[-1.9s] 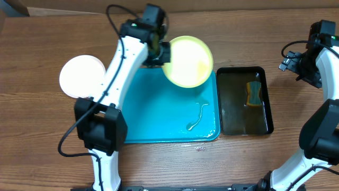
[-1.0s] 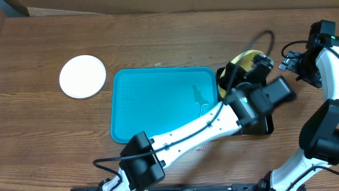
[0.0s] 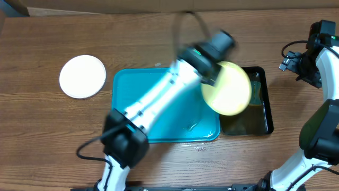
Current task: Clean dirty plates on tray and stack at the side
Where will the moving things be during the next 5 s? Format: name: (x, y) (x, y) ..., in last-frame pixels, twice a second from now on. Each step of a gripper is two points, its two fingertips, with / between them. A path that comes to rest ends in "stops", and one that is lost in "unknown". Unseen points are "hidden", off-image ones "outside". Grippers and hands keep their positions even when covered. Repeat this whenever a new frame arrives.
yellow plate: (226, 88) (173, 85) (152, 91) (152, 95) stops
robot's left gripper: (201, 74)/(201, 74) (130, 76)/(130, 76) (123, 92)/(137, 87) (123, 83)/(139, 77) (121, 83)/(143, 75) stops
robot's right gripper: (286, 70)/(310, 83) (286, 70)/(311, 83) (286, 70)/(311, 83) (286, 70)/(311, 83) (286, 70)/(311, 83) (286, 69)/(311, 82) (273, 45)/(305, 56) (308, 68)/outside (327, 102)/outside (282, 103)/(313, 100) (263, 101)/(290, 100)

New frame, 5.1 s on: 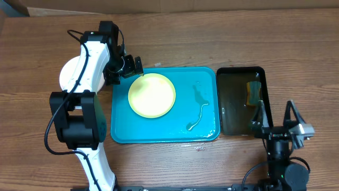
robot's left gripper: (121, 83)/(143, 75) (121, 83)/(143, 75) (121, 83)/(143, 75) (121, 83)/(143, 75) (121, 83)/(143, 75) (121, 83)/(143, 75) (121, 83)/(143, 75) (121, 83)/(143, 75) (125, 83)/(147, 76) (148, 68)/(176, 70) (84, 85)/(117, 80)
robot's right gripper: (260, 101)/(287, 101) (251, 105)/(276, 108) (250, 106)/(277, 107) (245, 108)/(274, 106) stops

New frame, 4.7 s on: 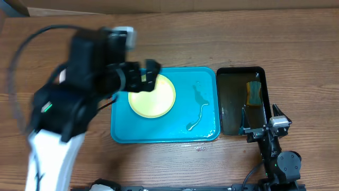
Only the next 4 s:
robot's left gripper: (128, 65)/(160, 67) (85, 89)/(116, 85) (85, 91)/(115, 94) (93, 103)/(119, 104) (96, 114)/(121, 110) stops

